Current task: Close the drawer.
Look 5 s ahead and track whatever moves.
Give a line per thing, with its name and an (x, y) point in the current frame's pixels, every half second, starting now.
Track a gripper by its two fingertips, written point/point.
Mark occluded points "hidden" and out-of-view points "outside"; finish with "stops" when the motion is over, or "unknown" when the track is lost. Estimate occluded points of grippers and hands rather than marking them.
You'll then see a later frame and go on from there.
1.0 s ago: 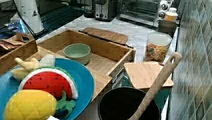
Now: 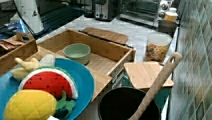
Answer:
wooden drawer with black handle: (88, 55) (88, 55) (88, 55) (88, 55) (88, 55) (88, 55) (86, 56) (84, 58) (80, 60) (70, 68) (60, 76)
light green bowl: (77, 54) (77, 54) (77, 54) (77, 54) (77, 54) (77, 54) (75, 55) (73, 57) (69, 59) hidden hidden
robot gripper: outside outside outside (116, 32)/(118, 31) (113, 36)/(115, 35) (110, 41)/(112, 40) (107, 43)/(109, 42) (104, 44)/(106, 43) (100, 46)/(102, 45) (91, 53)/(92, 52) (81, 60)/(83, 59)

